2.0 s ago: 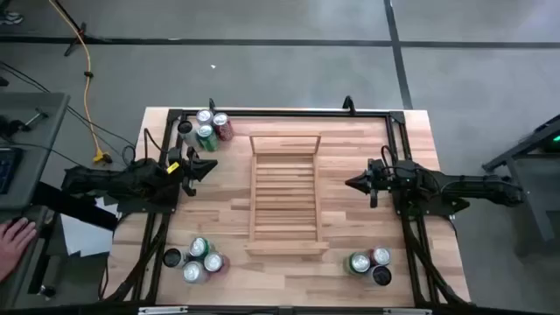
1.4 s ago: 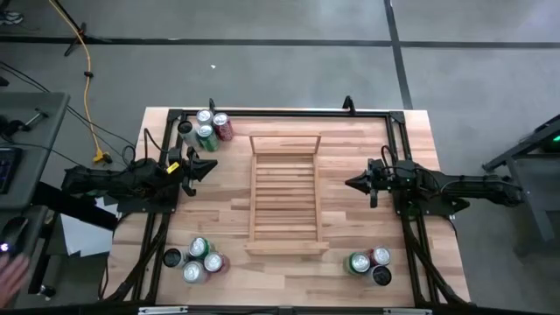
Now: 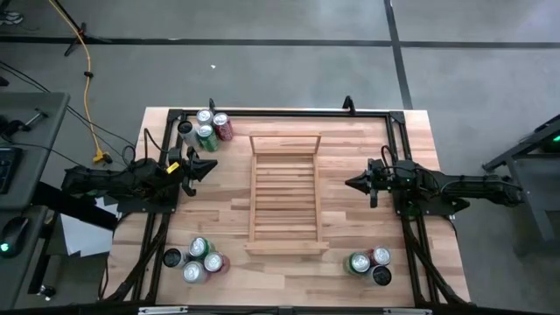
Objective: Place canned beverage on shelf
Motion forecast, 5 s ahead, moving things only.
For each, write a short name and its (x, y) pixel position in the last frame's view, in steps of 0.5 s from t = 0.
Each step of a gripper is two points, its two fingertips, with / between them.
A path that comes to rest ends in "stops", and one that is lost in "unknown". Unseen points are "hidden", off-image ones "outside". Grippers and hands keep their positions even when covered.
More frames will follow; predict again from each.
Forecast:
white spray can with black cap: (189, 135) (189, 135) (189, 135) (189, 135) (189, 135) (189, 135) (189, 135) (189, 135) (189, 135) (187, 130) (183, 117)
robot's left gripper: (217, 163)/(217, 163) (217, 163)/(217, 163) (217, 162)/(217, 162) (215, 159)/(215, 159) (209, 134)/(209, 136) (190, 103)/(208, 108) (166, 118)/(186, 118) (175, 124)/(193, 122) (176, 129)/(193, 127) (176, 133)/(193, 131) (178, 129)/(190, 128)

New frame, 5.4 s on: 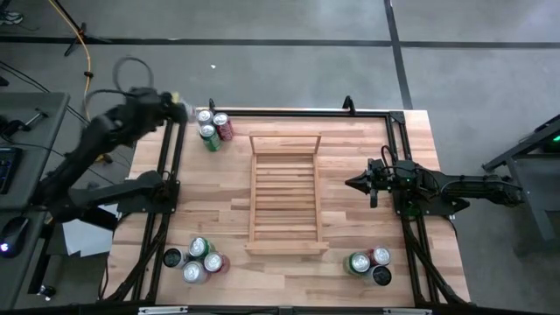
white spray can with black cap: (180, 108) (224, 97) (254, 133) (256, 136) (256, 142) (258, 150) (261, 151) hidden hidden hidden hidden
robot's left gripper: (163, 102)/(177, 101) (225, 95)/(227, 105) (246, 126)/(243, 135) (247, 128)/(245, 136) (251, 131)/(252, 143) (253, 138)/(255, 151) (256, 138)/(262, 149) (252, 138)/(263, 145) (253, 141)/(264, 148) (255, 144)/(268, 149) (255, 143)/(269, 150)
robot's right gripper: (345, 182)/(345, 182) (345, 182)/(345, 182) (345, 182)/(345, 182) (345, 176)/(345, 176) (366, 141)/(365, 141) (322, 147)/(322, 147) (319, 149)/(319, 149) (320, 146)/(320, 146) stops

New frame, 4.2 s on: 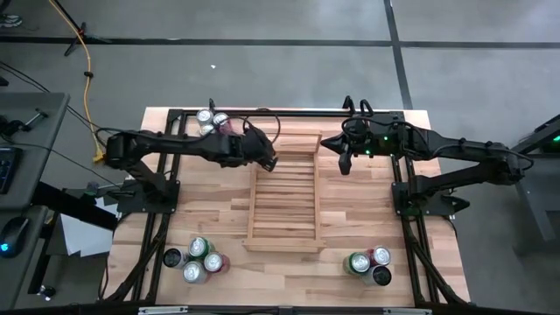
robot's left gripper: (255, 143)/(266, 149) (255, 144)/(268, 149) (254, 144)/(269, 151) (250, 133)/(266, 140) (239, 119)/(254, 130) (254, 144)/(258, 163) (255, 140)/(259, 157) (257, 135)/(262, 152) (262, 138)/(266, 155) (261, 139)/(265, 151) (255, 135)/(264, 144)
robot's right gripper: (321, 142)/(321, 142) (321, 143)/(321, 143) (321, 143)/(321, 143) (321, 143)/(321, 143) (319, 145)/(319, 145) (313, 151)/(313, 151) stops

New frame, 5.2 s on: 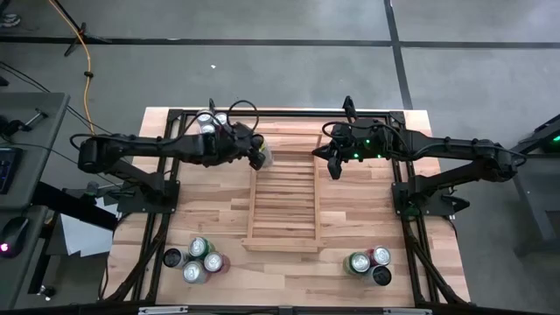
robot's left gripper: (251, 136)/(262, 144) (256, 132)/(268, 140) (258, 135)/(269, 143) (258, 135)/(270, 142) (258, 135)/(271, 144) (256, 133)/(270, 143) (248, 120)/(262, 132) (242, 133)/(247, 149) (241, 140)/(244, 156) (241, 140)/(244, 156) (242, 145)/(243, 162)
robot's right gripper: (312, 152)/(312, 152) (313, 151)/(313, 151) (313, 151)/(313, 151) (313, 152)/(313, 151) (313, 151)/(313, 151) (313, 151)/(313, 151) (313, 151)/(313, 151) (312, 152)/(312, 152) (308, 148)/(308, 148) (305, 141)/(305, 141) (303, 174)/(302, 163)

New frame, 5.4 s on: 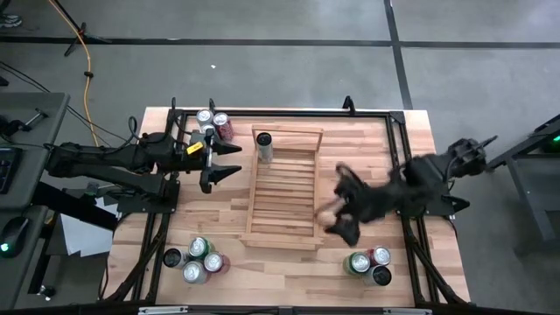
white spray can with black cap: (377, 275) hidden hidden hidden hidden hidden hidden (299, 210) (303, 185) (302, 159) (297, 153)
robot's left gripper: (242, 150)/(242, 167) (242, 150)/(242, 167) (242, 149)/(242, 166) (242, 149)/(242, 166) (242, 149)/(242, 166) (242, 149)/(242, 166) (242, 149)/(242, 166) (242, 151)/(237, 166) (246, 151)/(243, 165) (262, 147)/(264, 159) (246, 134)/(249, 151)
robot's right gripper: (329, 233)/(338, 218) (371, 279)/(389, 269) (375, 272)/(393, 267) (374, 275)/(393, 270) (372, 278)/(390, 273) (373, 283)/(388, 277) (361, 303)/(365, 286) (317, 236)/(319, 219) (316, 184)/(317, 168) (311, 153)/(310, 139) (301, 159)/(302, 146)

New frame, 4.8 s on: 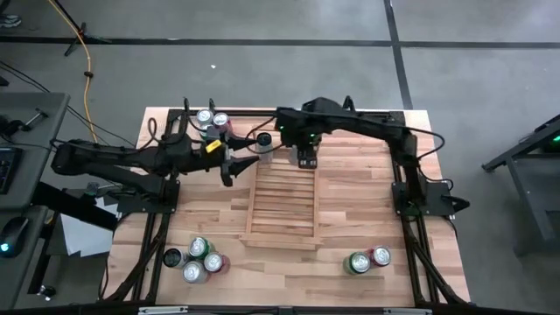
robot's left gripper: (256, 141)/(259, 156) (233, 126)/(237, 143) stops
robot's right gripper: (304, 156)/(304, 142) (300, 161)/(302, 148) (299, 162)/(301, 147) (298, 161)/(301, 147) (299, 161)/(303, 148) (297, 161)/(302, 148) (297, 164)/(301, 148) (297, 164)/(303, 146) (293, 149)/(306, 132) (289, 149)/(306, 135) (294, 154)/(314, 144)

